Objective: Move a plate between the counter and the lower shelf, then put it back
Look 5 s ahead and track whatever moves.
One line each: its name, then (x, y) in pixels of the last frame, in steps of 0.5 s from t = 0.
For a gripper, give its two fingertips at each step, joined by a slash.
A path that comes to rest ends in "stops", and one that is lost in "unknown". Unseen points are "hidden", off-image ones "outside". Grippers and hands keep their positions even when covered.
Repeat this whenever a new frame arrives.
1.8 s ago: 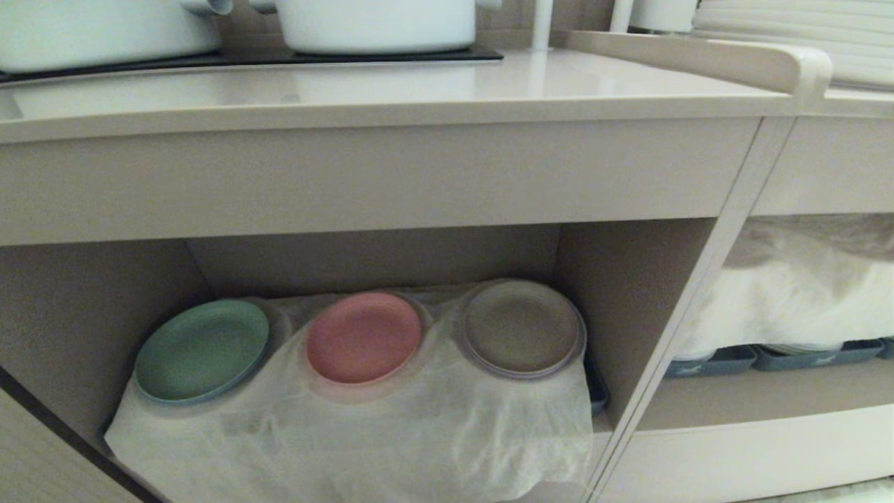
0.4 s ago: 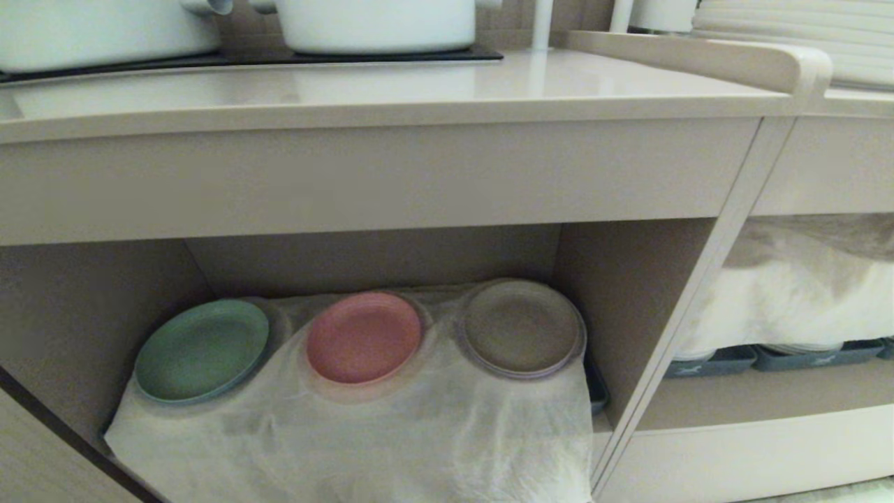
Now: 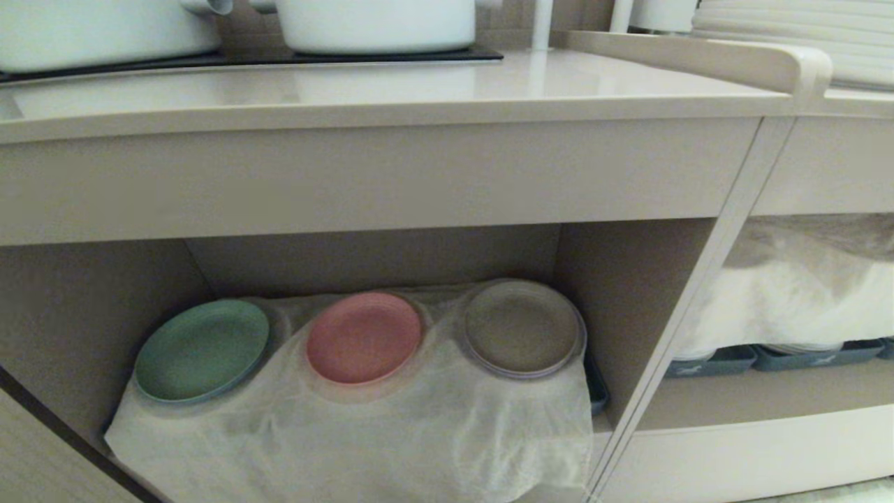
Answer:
robot's left gripper: outside outside outside (190, 434)/(192, 434) (232, 441)/(234, 440) (268, 417)/(270, 416) (292, 408)/(321, 392) (296, 390)/(342, 363) (296, 391)/(349, 361) stops

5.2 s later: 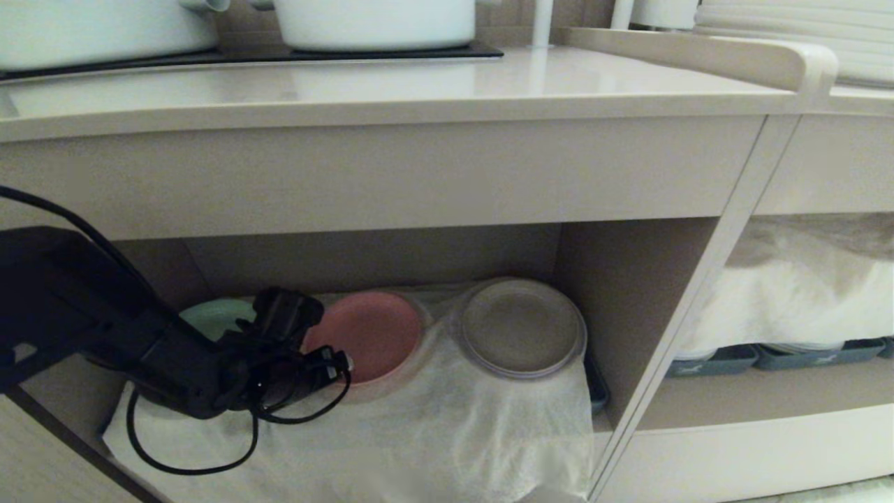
pink plate: (365, 337) (365, 337) (365, 337) (365, 337) (366, 337) (363, 339) (361, 342) (359, 347) (357, 354) (354, 362) (348, 373)
robot's left gripper: (292, 395)/(351, 365) (292, 397)/(351, 368) (295, 390)/(352, 361) (293, 391)/(350, 362) (302, 385)/(340, 366) (319, 374)/(325, 371) (314, 377)/(320, 374) (310, 372)/(316, 369) (303, 379)/(307, 377) (298, 388)/(301, 385) (290, 397)/(294, 395)

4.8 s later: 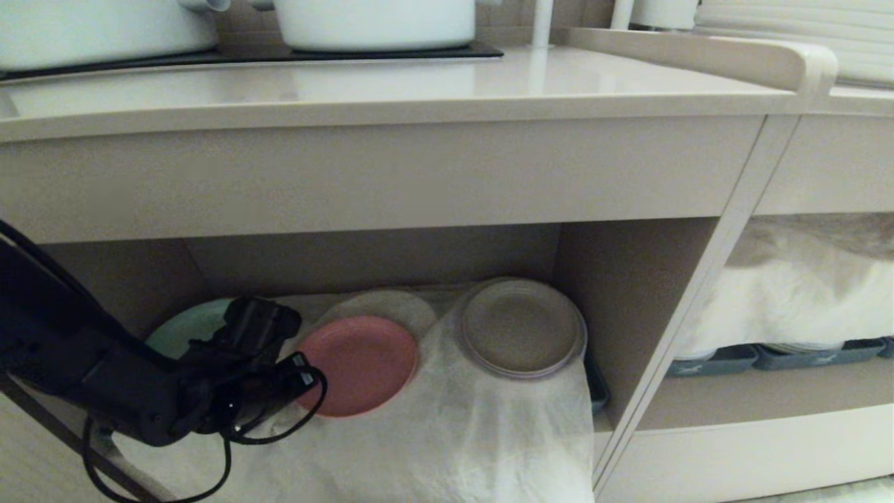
pink plate: (352, 366) (342, 384) (329, 403) (308, 432) (289, 463) (281, 488) (286, 499) stops
robot's left gripper: (294, 392)/(297, 389) (281, 406)/(285, 404) (262, 428)/(266, 425) (239, 453)/(243, 450) outside/(212, 502) outside outside outside outside stops

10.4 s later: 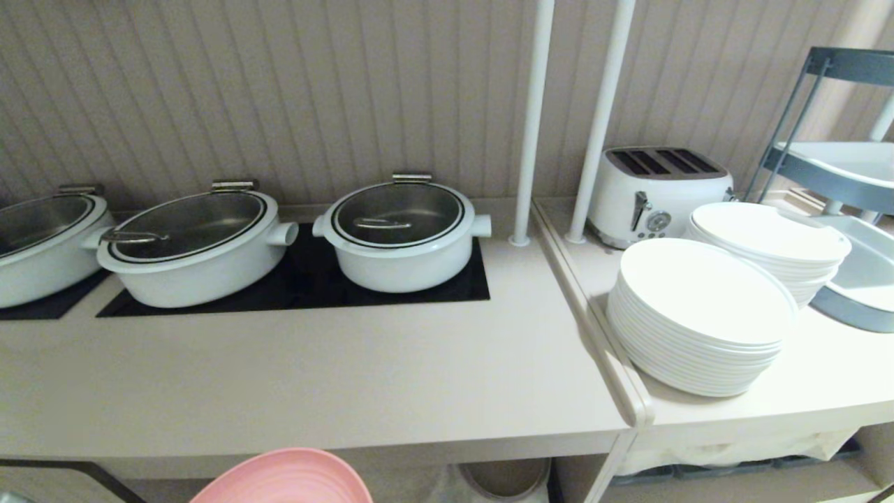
pink plate: (281, 502) (281, 502) (281, 502) (281, 502) (281, 502) (282, 502) (285, 497) (304, 470) (341, 416) (355, 375) (360, 362)
robot's left gripper: outside outside outside outside outside outside outside (209, 495)/(214, 492) (260, 423)/(265, 421) (288, 385)/(292, 383) (298, 368)/(302, 366)

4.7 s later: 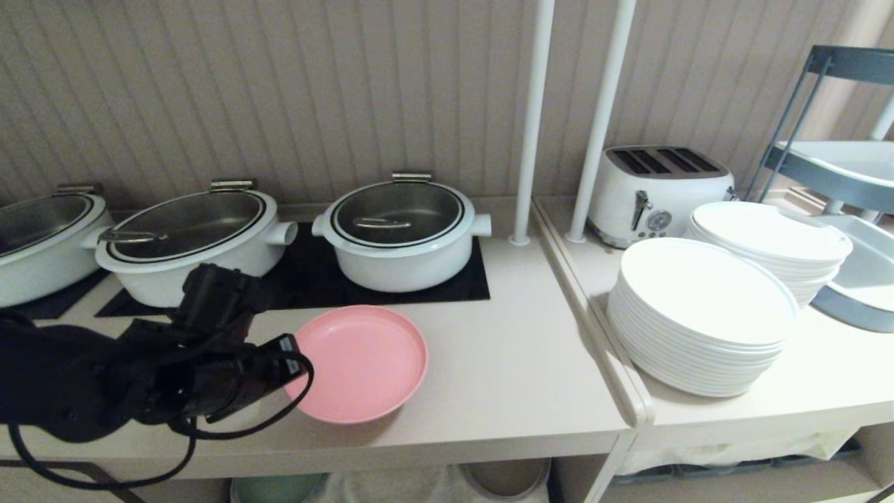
pink plate: (352, 363) (368, 361) (384, 358) (397, 356) (401, 354) stops
robot's left gripper: (287, 375)/(291, 373) (307, 366)/(311, 364) (333, 363)/(336, 361) (343, 366)/(346, 364) (346, 368)/(349, 366) (351, 367)/(354, 365) (351, 368)/(360, 364) (334, 372)/(373, 351) (324, 371)/(375, 343) (310, 372)/(368, 340) (302, 364)/(346, 341)

